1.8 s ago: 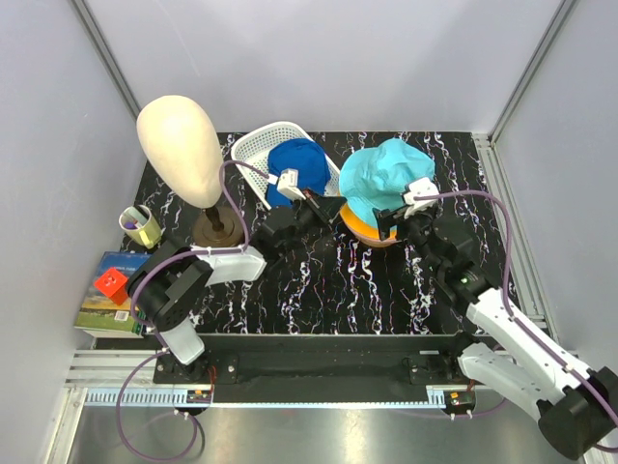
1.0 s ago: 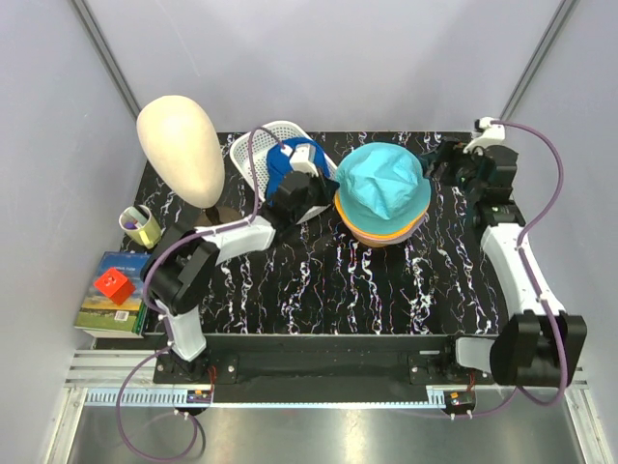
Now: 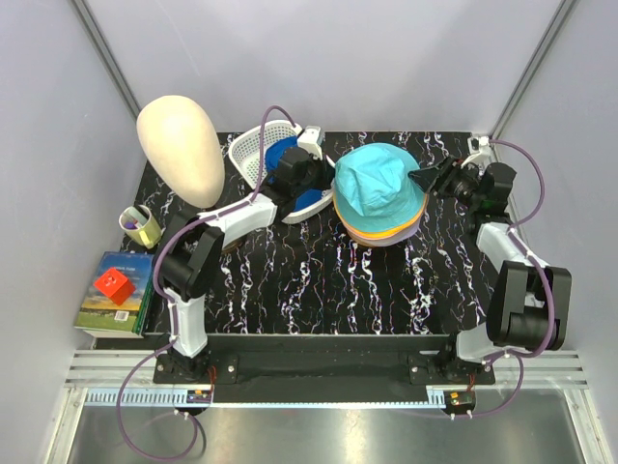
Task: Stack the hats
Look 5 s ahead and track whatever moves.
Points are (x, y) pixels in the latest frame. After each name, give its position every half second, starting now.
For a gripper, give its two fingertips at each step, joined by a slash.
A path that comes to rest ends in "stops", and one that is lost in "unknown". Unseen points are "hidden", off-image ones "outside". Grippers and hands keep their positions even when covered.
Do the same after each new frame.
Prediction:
blue baseball cap: (295, 174) (295, 174) (295, 174) (295, 174) (295, 174) (295, 174) (294, 172) (294, 162) (294, 150) (295, 134) (295, 125)
robot's left gripper: (334, 170)/(334, 170) (334, 170)/(334, 170) (336, 166)/(336, 166) (345, 173)/(345, 173) (332, 182)/(347, 186) (279, 149)/(311, 154) (291, 172)/(292, 172) (284, 158)/(284, 158) (286, 142)/(286, 142) (282, 121)/(283, 121) (275, 120)/(275, 120)
robot's right gripper: (409, 174)/(420, 175) (413, 178)/(413, 178) (423, 183)/(423, 183) (425, 191)/(425, 191) (431, 195)/(438, 198) (438, 195)/(462, 208) (437, 195)/(461, 207) (436, 195)/(460, 207) (438, 192)/(463, 203) (380, 156)/(399, 154) (310, 174)/(322, 159)

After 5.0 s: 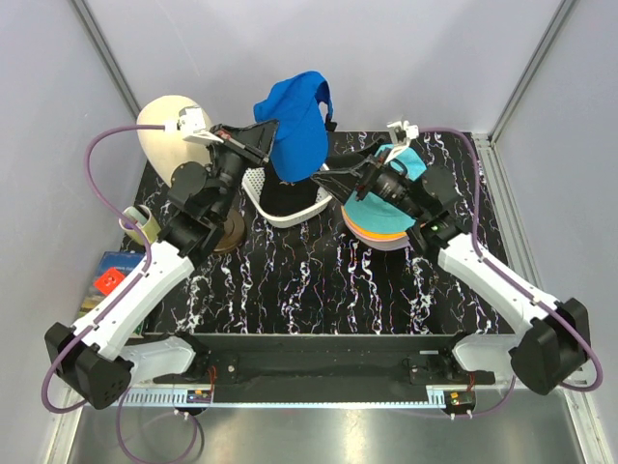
blue baseball cap: (295, 125) (295, 128) (286, 91) (210, 66) (163, 93) (156, 125) (173, 130) (184, 120) (179, 134) (184, 145) (187, 151)
robot's left gripper: (275, 119)/(275, 119) (279, 125)/(279, 125) (235, 151)/(265, 155) (153, 205)/(192, 200) (125, 228)/(167, 220) (138, 217)/(179, 210) (127, 217)/(171, 208) (53, 226)/(99, 205) (79, 213)/(128, 196) (83, 211)/(131, 195) (88, 209)/(136, 193)
robot's right gripper: (313, 174)/(325, 159) (300, 162)/(300, 162) (298, 135)/(298, 135) (231, 94)/(231, 94) (177, 119)/(177, 119) (172, 156)/(172, 156) (197, 161)/(197, 161) (214, 137)/(214, 137) (210, 162)/(210, 162) (214, 171)/(214, 171) (222, 184)/(222, 184)

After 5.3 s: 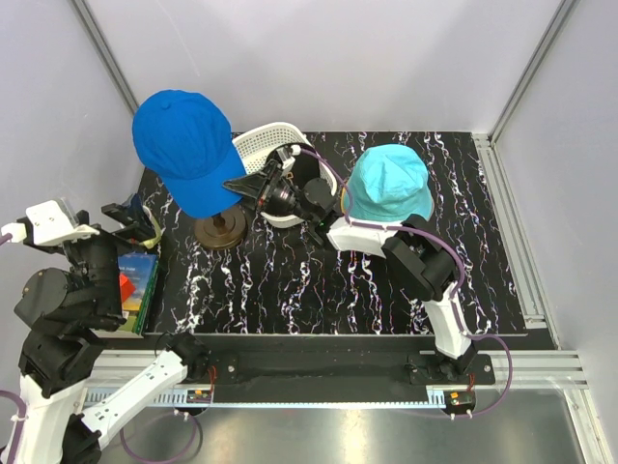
black cap with gold letter: (291, 180) (291, 180) (291, 180) (291, 180) (291, 180) (290, 179) (290, 179) (290, 179) (289, 179) (291, 169) (293, 157)
robot's left gripper: (88, 208)/(137, 192) (107, 199)/(156, 186) (193, 175)/(237, 176) (292, 129)/(329, 139) (281, 151)/(311, 157) (280, 153)/(307, 159) (295, 155)/(296, 155) (287, 153)/(310, 161) (290, 159)/(311, 167) (298, 167)/(298, 167) (300, 137)/(300, 137)
robot's right gripper: (224, 185)/(223, 191) (242, 199)/(250, 205) (303, 189)/(323, 185) (395, 173)/(415, 179) (402, 176)/(422, 182) stops

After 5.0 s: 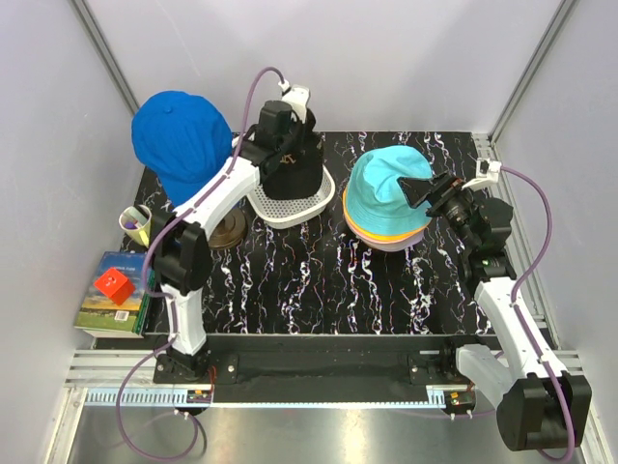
black cap with gold letter: (293, 158) (298, 148) (305, 159) (303, 171) (293, 175) (304, 179) (313, 159) (317, 133) (321, 136) (337, 132) (316, 96)
robot's left gripper: (300, 137)/(300, 137) (304, 124)/(304, 124) (293, 138)/(294, 138) (286, 147)/(287, 148) (285, 152)/(286, 152) (300, 160)/(300, 160) (267, 160)/(303, 182) (285, 177)/(314, 208) (292, 177)/(309, 193) (302, 173)/(303, 174) (266, 114)/(267, 114)
robot's right gripper: (400, 178)/(419, 183) (363, 189)/(380, 185) (327, 193)/(341, 184) (320, 195)/(333, 186) (325, 197)/(339, 186) (315, 195)/(316, 194) (326, 167)/(326, 167) (329, 153)/(329, 153) (329, 151)/(329, 151) (337, 151)/(336, 159) (370, 189)/(369, 192)

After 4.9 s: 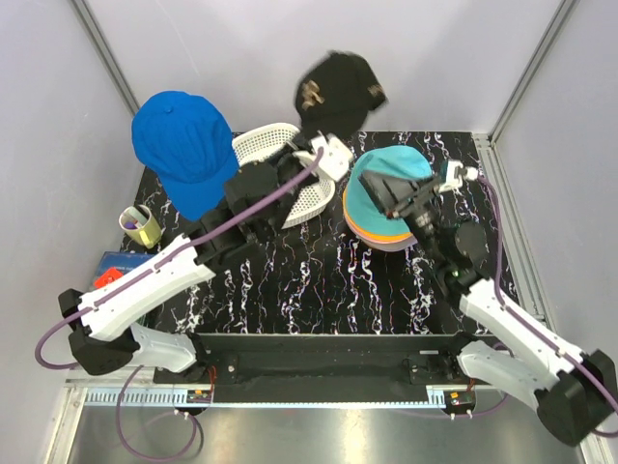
black cap with gold letter: (338, 97) (245, 93) (157, 91) (172, 117) (172, 123) (183, 121) (191, 133) (192, 142) (192, 145) stops
robot's left gripper: (300, 135)/(301, 135) (170, 92)/(171, 93) (157, 125)/(158, 126) (172, 149)/(173, 150) (173, 159)/(174, 160) (185, 154)/(186, 155) (193, 169)/(194, 170) (200, 184)/(201, 185) (204, 192)/(207, 198) (220, 192)/(234, 224) (232, 188)/(264, 216)
robot's right gripper: (365, 170)/(361, 174) (392, 198)/(396, 197) (385, 200)/(388, 198) (396, 202)/(397, 198) (395, 202)/(396, 198) (397, 204)/(398, 199) (398, 204)/(398, 199) (398, 204)/(398, 199) (399, 205)/(400, 199) (404, 206)/(407, 201) (395, 187)/(418, 187)

